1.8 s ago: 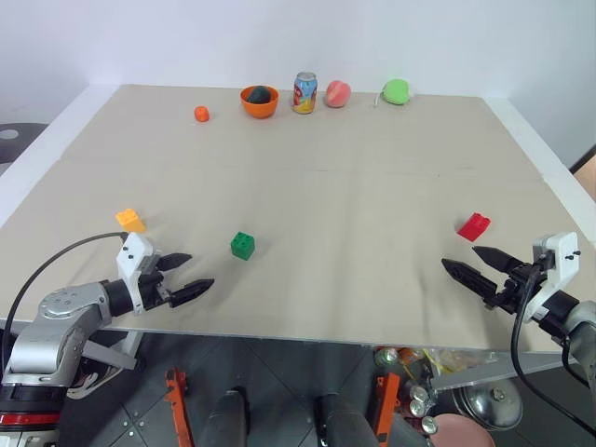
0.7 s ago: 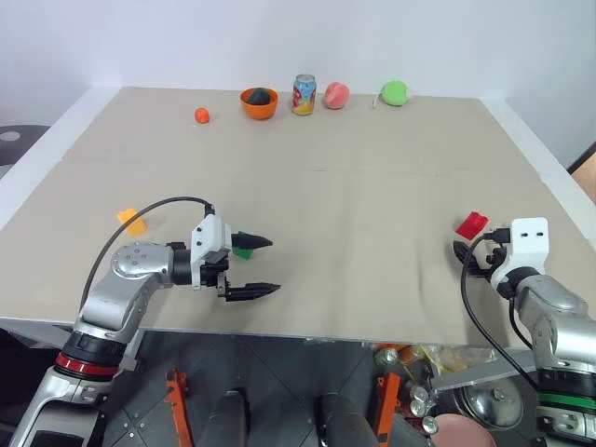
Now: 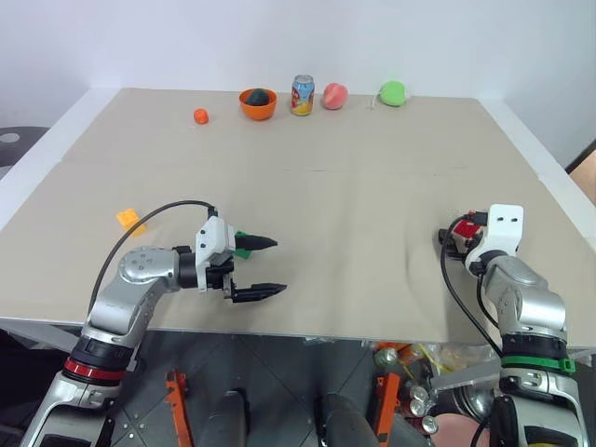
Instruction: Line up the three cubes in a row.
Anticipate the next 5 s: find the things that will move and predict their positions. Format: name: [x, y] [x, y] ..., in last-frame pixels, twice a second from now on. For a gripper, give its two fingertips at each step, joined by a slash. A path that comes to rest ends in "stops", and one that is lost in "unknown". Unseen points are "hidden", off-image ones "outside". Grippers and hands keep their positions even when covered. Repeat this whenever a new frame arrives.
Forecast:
red cube block: [471, 225] [471, 225] [438, 231] [404, 236] [377, 248] [368, 255] [359, 263] stops
left gripper: [277, 243]/[288, 286] [277, 246]/[288, 290] [267, 242]/[276, 287] [257, 238]/[265, 285] [251, 237]/[257, 285] [247, 242]/[253, 292] [243, 248]/[249, 298] [222, 242]/[235, 285] [199, 235]/[219, 272] [190, 245]/[216, 272] [205, 244]/[231, 266]
right gripper: [479, 224]/[441, 231] [475, 220]/[449, 223] [443, 227]/[420, 235] [410, 233]/[391, 247] [385, 244]/[368, 264] [374, 249]/[362, 270] [363, 254]/[355, 277] [375, 232]/[368, 260] [390, 201]/[387, 238] [372, 191]/[364, 227] [351, 193]/[340, 227]

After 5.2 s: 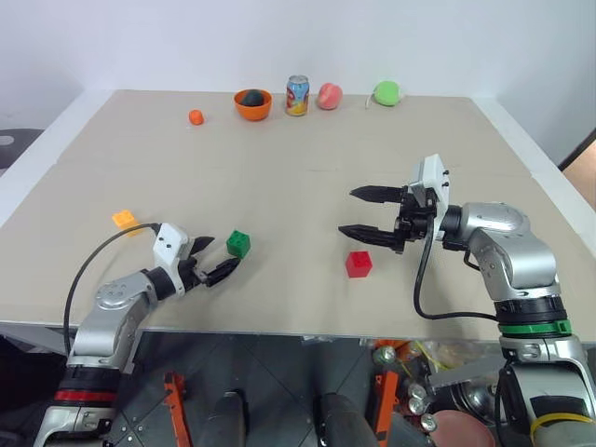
green cube block: [240, 245] [240, 245] [245, 246] [279, 250] [304, 258] [317, 255] [315, 262] stops
left gripper: [215, 238]/[240, 259] [228, 235]/[250, 253] [240, 241]/[256, 254] [275, 244]/[285, 263] [301, 250]/[308, 271] [314, 248]/[321, 268] [312, 256]/[320, 275] [312, 256]/[320, 275] [310, 255]/[316, 278] [307, 256]/[309, 286] [291, 259]/[288, 294]
right gripper: [349, 193]/[338, 228] [352, 194]/[339, 228] [360, 200]/[348, 235] [391, 222]/[379, 257] [424, 242]/[408, 276] [431, 247]/[413, 280] [423, 244]/[405, 276] [423, 242]/[404, 275] [423, 240]/[404, 272] [422, 237]/[404, 269] [420, 233]/[402, 265]

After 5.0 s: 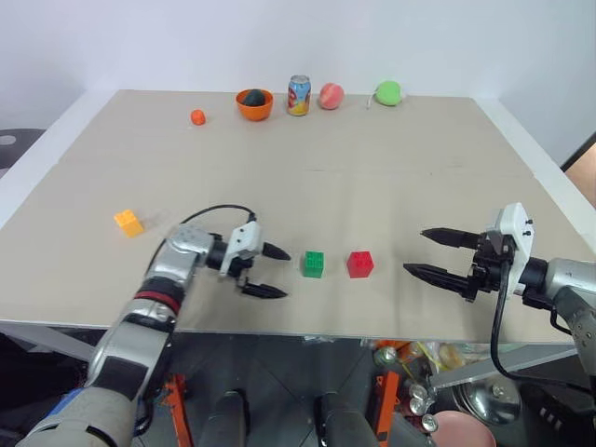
yellow cube block: [129, 223] [129, 223] [129, 223] [129, 223] [129, 223] [184, 201] [251, 236] [269, 261] stops
left gripper: [291, 259]/[288, 294] [211, 241]/[232, 264] [130, 244]/[168, 246] [123, 231]/[158, 231] [124, 223]/[152, 222] [175, 201]/[201, 205] [245, 230]/[259, 250] [267, 252]/[275, 275] stops
right gripper: [420, 233]/[402, 265] [367, 207]/[350, 245] [326, 209]/[316, 250] [327, 212]/[316, 252] [328, 211]/[317, 251] [341, 204]/[327, 244] [360, 201]/[344, 240] [380, 202]/[359, 241] [386, 203]/[364, 242] [386, 205]/[365, 244] [400, 222]/[380, 259]

